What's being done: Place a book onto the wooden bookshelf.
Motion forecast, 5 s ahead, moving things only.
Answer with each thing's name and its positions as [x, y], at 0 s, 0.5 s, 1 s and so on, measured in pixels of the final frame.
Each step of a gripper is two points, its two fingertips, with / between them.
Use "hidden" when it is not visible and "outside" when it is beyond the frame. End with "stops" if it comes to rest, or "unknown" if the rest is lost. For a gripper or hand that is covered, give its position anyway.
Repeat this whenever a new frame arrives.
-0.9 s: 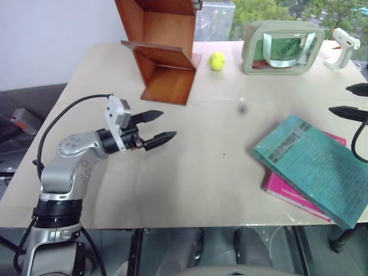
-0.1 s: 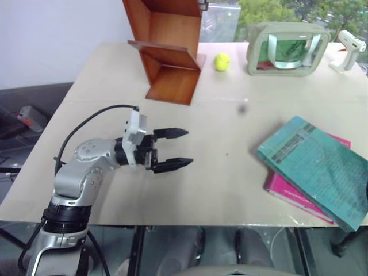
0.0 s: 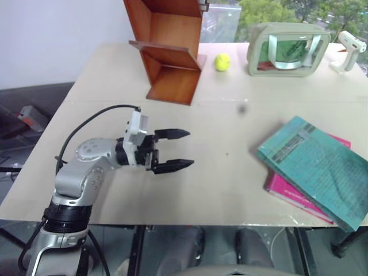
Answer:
teal book: [320, 166] [315, 164] [284, 151] [251, 133] [244, 128] [243, 128] [243, 128] [243, 128] [240, 111] [233, 68] [226, 26]
pink book: [309, 168] [307, 168] [291, 160] [259, 142] [252, 140] stops
left gripper: [190, 133]/[194, 162] [193, 132]/[197, 160] [193, 133]/[197, 161] [189, 135]/[195, 161] [182, 133]/[192, 154] [179, 134]/[189, 148] [177, 135]/[187, 141] [208, 122]/[210, 132] [215, 101]/[216, 112] [208, 59]/[207, 67] [200, 17]/[198, 22]
right gripper: outside outside [317, 174]/[315, 179] [285, 149]/[279, 156] [307, 141]/[287, 160] [294, 133]/[272, 160] [273, 125]/[252, 159] [275, 126]/[253, 161] [282, 120]/[259, 155] [292, 103]/[265, 138] [302, 87]/[272, 122]

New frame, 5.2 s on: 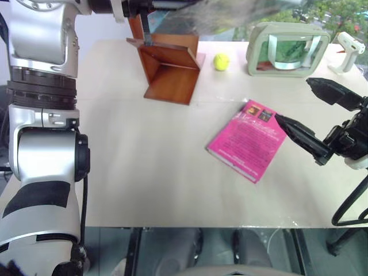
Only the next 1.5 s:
teal book: [223, 9] [201, 24] [184, 32] [171, 39]
pink book: [250, 139] [248, 139] [245, 138] [243, 137]
left gripper: [197, 0]/[194, 3] [189, 6]/[190, 20] [176, 7]/[179, 27] [166, 14]/[173, 39]
right gripper: [306, 80]/[275, 116] [305, 77]/[273, 112] [305, 73]/[272, 108] [303, 83]/[273, 112]

